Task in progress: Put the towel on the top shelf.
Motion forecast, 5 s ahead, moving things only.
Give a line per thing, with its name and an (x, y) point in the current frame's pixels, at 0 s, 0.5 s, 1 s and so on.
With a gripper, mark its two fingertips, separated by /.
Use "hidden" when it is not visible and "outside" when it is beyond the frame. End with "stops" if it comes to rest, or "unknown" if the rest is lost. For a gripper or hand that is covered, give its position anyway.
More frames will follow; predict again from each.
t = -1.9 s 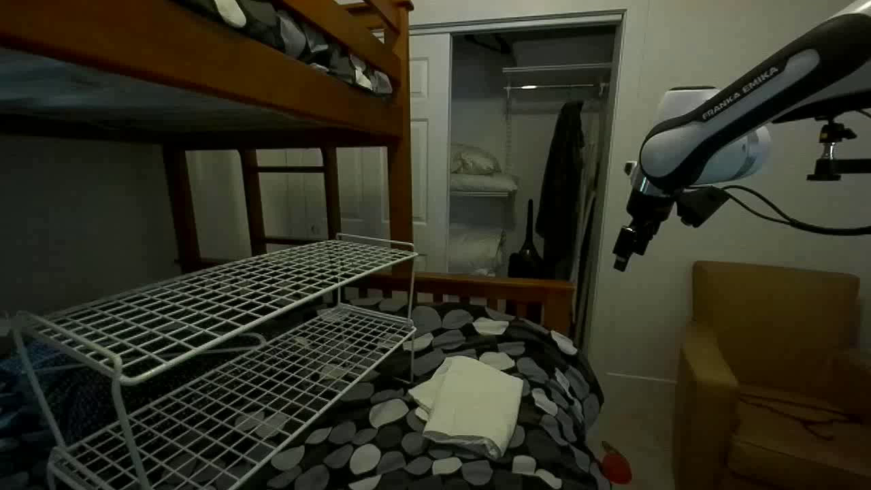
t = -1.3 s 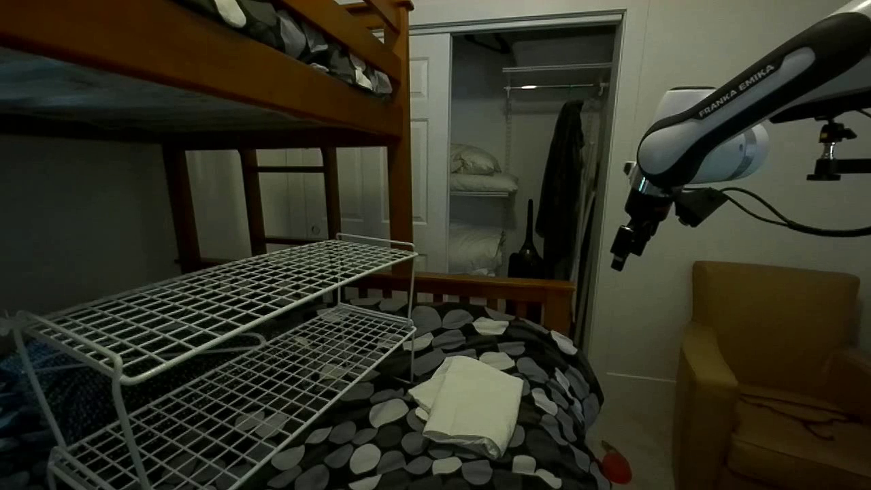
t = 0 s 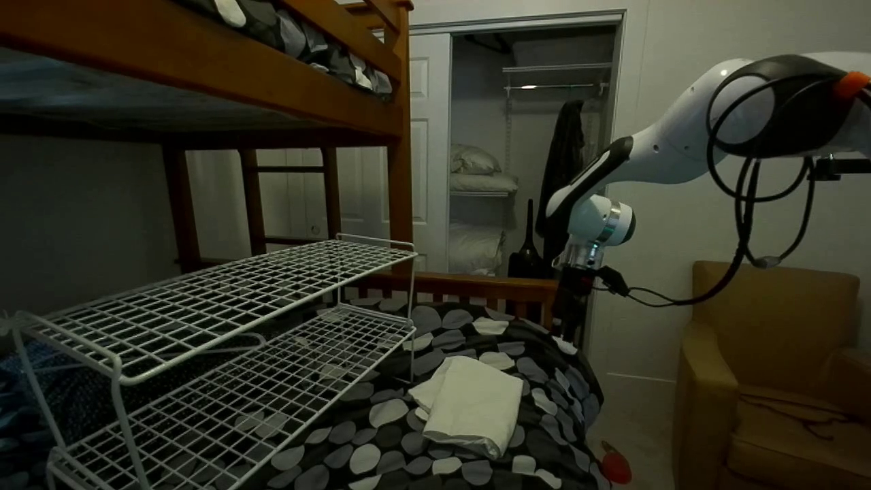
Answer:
white folded towel: (470, 403) (470, 403) (470, 403) (470, 403) (470, 403) (470, 402) (471, 400) (473, 398) (474, 395) (475, 392) (481, 386)
gripper: (568, 343)/(558, 338) (562, 349)/(551, 344) (545, 375)/(535, 369) (531, 381)/(521, 378) (524, 389)/(514, 387) (518, 392)/(511, 390) (508, 391)/(507, 391) (511, 378)/(510, 378) (516, 360)/(516, 360) (517, 355)/(516, 355) (517, 342)/(517, 342)

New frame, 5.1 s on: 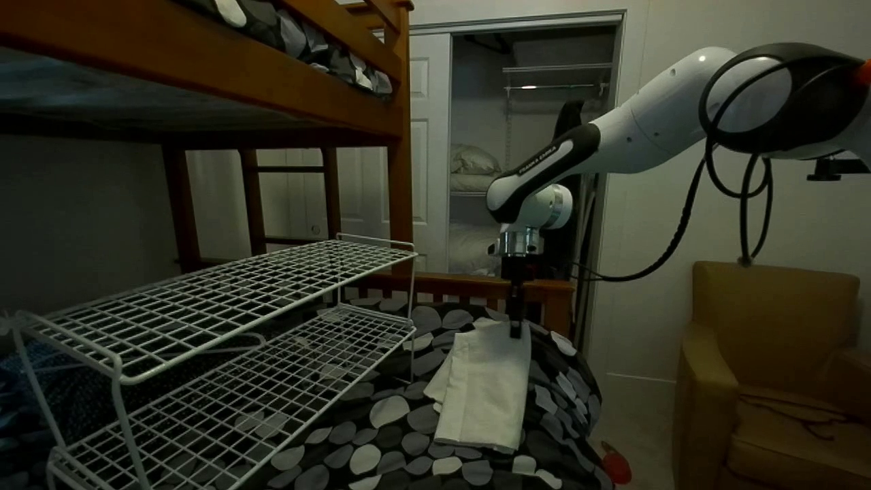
white folded towel: (482, 385) (486, 374) (490, 362) (492, 347) (490, 321) (482, 298) (463, 283) (456, 277) (442, 246) (412, 238) (381, 230)
gripper: (517, 338)/(517, 339) (515, 310)/(515, 310) (514, 308)/(514, 309) (514, 294)/(514, 295) (520, 268)/(520, 269) (496, 239)/(497, 240) (484, 221)/(486, 222) (479, 216)/(480, 217) (467, 183)/(469, 183) (430, 172)/(432, 173) (379, 163)/(380, 164)

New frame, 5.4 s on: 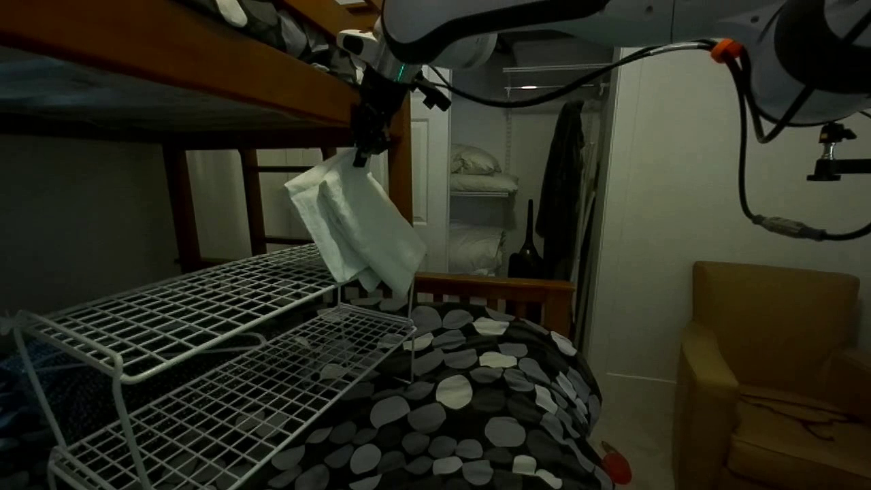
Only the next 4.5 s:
white folded towel: (357, 223) (356, 223) (339, 220) (328, 220) (325, 223) (320, 244) stops
gripper: (358, 163)/(359, 165) (358, 163)/(359, 164) (345, 159)/(345, 161) (345, 169)/(346, 170) (337, 168)/(339, 174) (333, 156)/(338, 179) (345, 146)/(349, 171) (366, 118)/(364, 138) (398, 101)/(384, 115) (420, 110)/(405, 119)

